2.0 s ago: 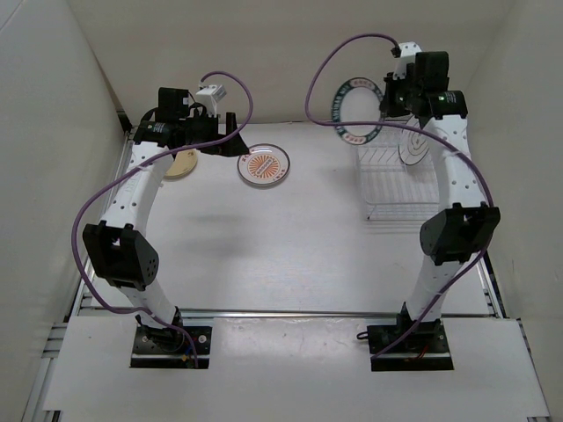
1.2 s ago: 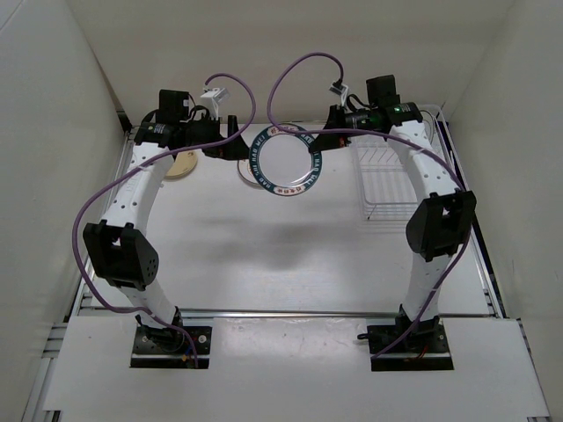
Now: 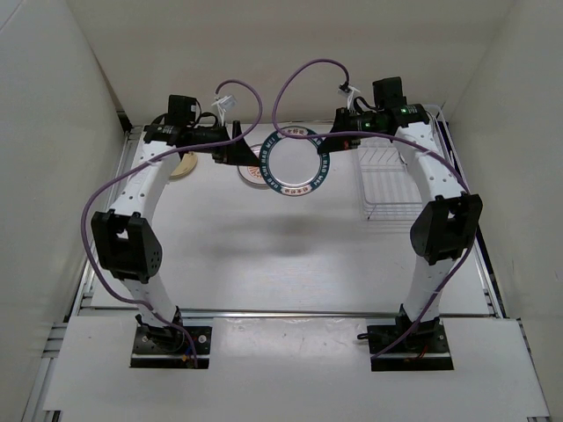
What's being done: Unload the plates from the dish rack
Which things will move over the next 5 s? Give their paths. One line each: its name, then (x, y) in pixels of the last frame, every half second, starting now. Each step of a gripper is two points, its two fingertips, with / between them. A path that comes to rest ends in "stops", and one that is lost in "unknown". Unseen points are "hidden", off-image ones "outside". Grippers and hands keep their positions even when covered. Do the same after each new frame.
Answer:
green-rimmed plate: (295, 161) (284, 163) (276, 152) (259, 151) (262, 160) (261, 164) (257, 167) stops
robot's left gripper: (250, 162)/(261, 163) (268, 170)/(269, 170) (260, 160)/(262, 159) (246, 162)/(247, 161) (251, 167)/(252, 165) (248, 177)/(258, 164) (239, 176)/(255, 165) (230, 168)/(252, 164) (229, 177)/(252, 177) (226, 174)/(250, 174) (230, 115)/(255, 122)
robot's right gripper: (317, 151)/(317, 151) (307, 152)/(307, 152) (311, 155)/(327, 154) (345, 165)/(366, 161) (349, 175)/(370, 170) (349, 175)/(371, 169) (349, 175)/(370, 169) (353, 178)/(373, 173) (358, 175)/(378, 172) (369, 168)/(393, 167) (417, 146)/(446, 148)

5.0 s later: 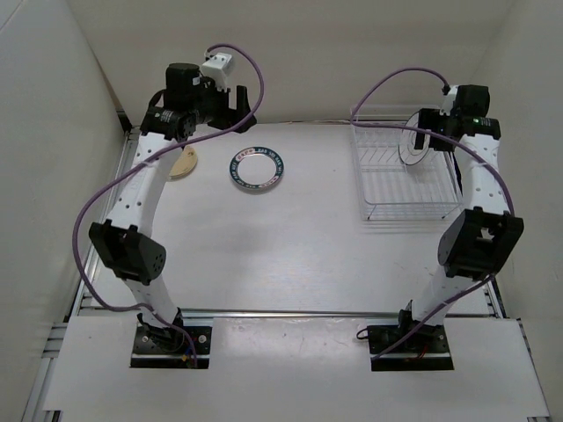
white plate with thin dark outline: (414, 138) (414, 138) (414, 138) (417, 133) (410, 122) (386, 103) (322, 145) (306, 153) (298, 151) (287, 146) (256, 145)
robot's left gripper: (230, 114)/(255, 120) (234, 140)/(256, 149) (234, 151)/(256, 160) (236, 152)/(257, 160) (239, 153)/(259, 161) (243, 149)/(263, 155) (260, 147)/(275, 152) (270, 153)/(279, 157) (273, 157)/(273, 157) (264, 148)/(265, 147) (233, 154)/(233, 154)
robot's right gripper: (417, 146)/(447, 147) (417, 141)/(442, 142) (424, 138)/(436, 138) (432, 135)/(432, 135) (437, 118)/(437, 118) (416, 99)/(416, 99) (341, 145)/(341, 145) (325, 150)/(325, 150) (319, 147)/(320, 147) (344, 151)/(356, 152) (353, 167)/(368, 166)

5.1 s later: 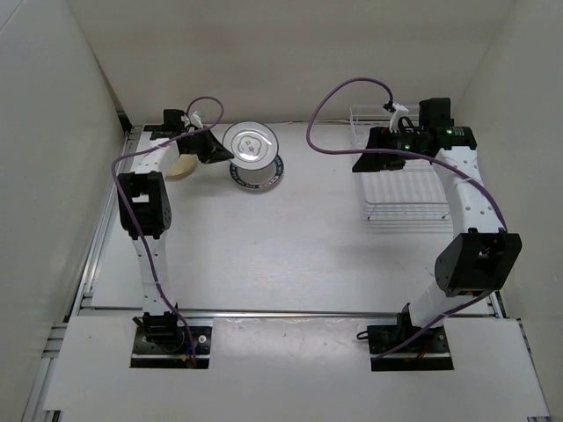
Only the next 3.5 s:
white plate with thin dark outline: (251, 145) (261, 161) (259, 164) (255, 168) stops
robot's left gripper: (234, 157)/(234, 157) (243, 173)/(243, 172) (242, 177)/(242, 177) (238, 181)/(242, 175) (229, 177)/(241, 164) (218, 177)/(236, 168) (214, 169)/(234, 163) (163, 123)/(195, 120)
robot's right gripper: (353, 169)/(368, 168) (354, 170)/(370, 169) (355, 174)/(370, 172) (355, 174)/(370, 172) (354, 173)/(370, 172) (353, 174)/(368, 172) (356, 177)/(377, 175) (413, 176)/(447, 180)

